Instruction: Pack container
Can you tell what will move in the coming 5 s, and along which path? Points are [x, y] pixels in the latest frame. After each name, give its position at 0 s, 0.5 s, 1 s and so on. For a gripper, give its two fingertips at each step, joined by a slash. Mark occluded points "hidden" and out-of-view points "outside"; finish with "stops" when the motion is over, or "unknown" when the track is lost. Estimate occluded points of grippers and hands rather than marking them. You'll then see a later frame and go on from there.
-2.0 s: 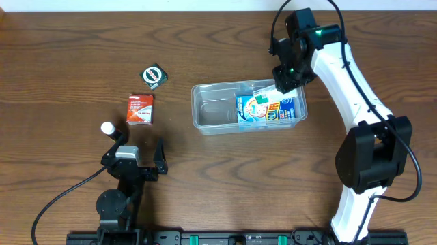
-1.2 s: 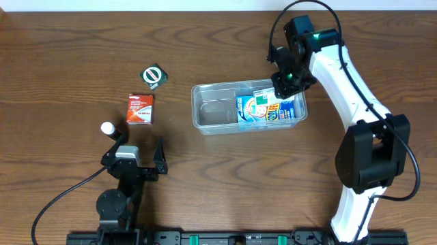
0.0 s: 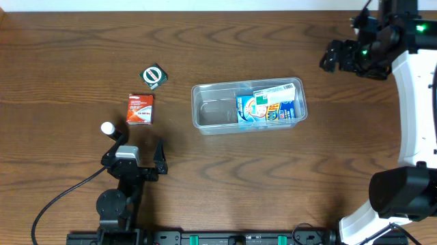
robot's left gripper: [124, 137]/[159, 138] [130, 142]/[162, 140] [128, 110]/[162, 103] [125, 103]/[157, 97] [126, 113]/[156, 109] [120, 115]/[150, 111] [122, 115]/[150, 111] [130, 113]/[146, 112] [127, 115]/[151, 112] [127, 115]/[152, 113] [134, 116]/[148, 114]

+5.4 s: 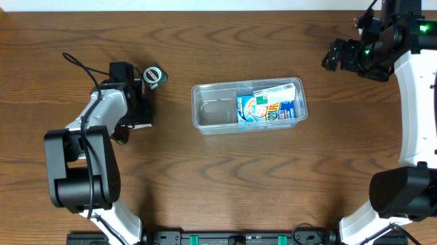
red medicine box: [139, 111] [153, 94] [193, 91] [219, 98] [222, 103] hidden hidden hidden hidden hidden [223, 112]
robot's left gripper: [133, 119]/[148, 118] [138, 93]/[154, 92] [197, 96]/[212, 97] [212, 102]/[228, 103] [214, 105]/[229, 105] [214, 111]/[228, 111] [215, 109]/[234, 109] [217, 109]/[237, 109] [214, 109]/[239, 109] [214, 108]/[239, 109] [164, 62]/[194, 59]

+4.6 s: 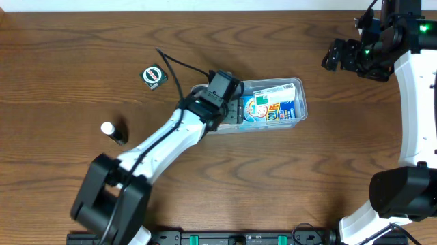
robot's left gripper: [213, 106]/[238, 107] [142, 60]/[174, 55] [134, 54]/[166, 65] [127, 65]/[155, 80] [130, 76]/[159, 85] [124, 47]/[154, 58] [135, 64]/[162, 76] [140, 72]/[164, 84] [143, 75]/[167, 87] [153, 79]/[175, 91] [151, 72]/[173, 80]

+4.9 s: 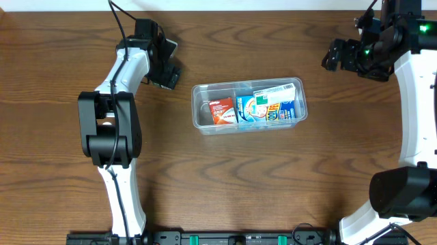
robot's left gripper: [150, 71]/[174, 81] [152, 74]/[172, 82] [153, 77]/[170, 84] [153, 78]/[169, 84] [139, 54]/[160, 57] [183, 68]/[205, 74] [204, 88]/[226, 95] [208, 95]/[229, 98] [215, 103]/[235, 105] [211, 105]/[239, 107] [211, 104]/[239, 107]

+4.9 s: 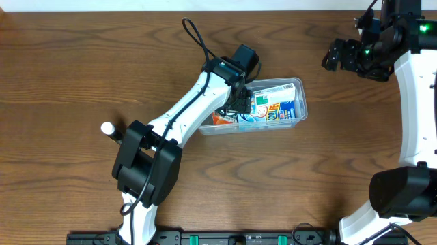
dark bottle with white cap: [115, 133] [115, 133] [115, 133] [115, 133] hidden [115, 133] [115, 133] [115, 133] [117, 132] [118, 132] [124, 135]
robot's left gripper: [211, 104]/[239, 107] [204, 103]/[228, 108] [194, 98]/[212, 101] [199, 101]/[217, 105] [141, 102]/[170, 102] [97, 121]/[127, 114] [103, 140]/[127, 127] [102, 138]/[123, 122] [105, 133]/[119, 122] [110, 133]/[117, 127] [114, 128]/[122, 124]

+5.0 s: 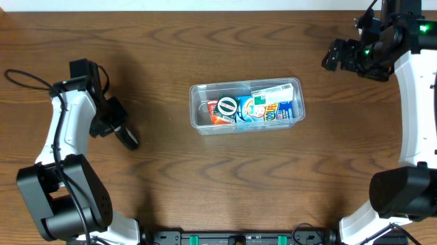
dark bottle with white cap: [124, 135] hidden hidden hidden [203, 109] [205, 110] [205, 111] [203, 111] [203, 111] hidden hidden
robot's left gripper: [114, 128]/[122, 124] [140, 86]/[148, 84] [193, 83]/[201, 84] [195, 87]/[202, 88] [196, 96]/[202, 96] [199, 96]/[206, 96] [195, 97]/[212, 97] [192, 98]/[215, 98] [191, 98]/[213, 99] [179, 113]/[192, 113] [184, 115]/[189, 115]

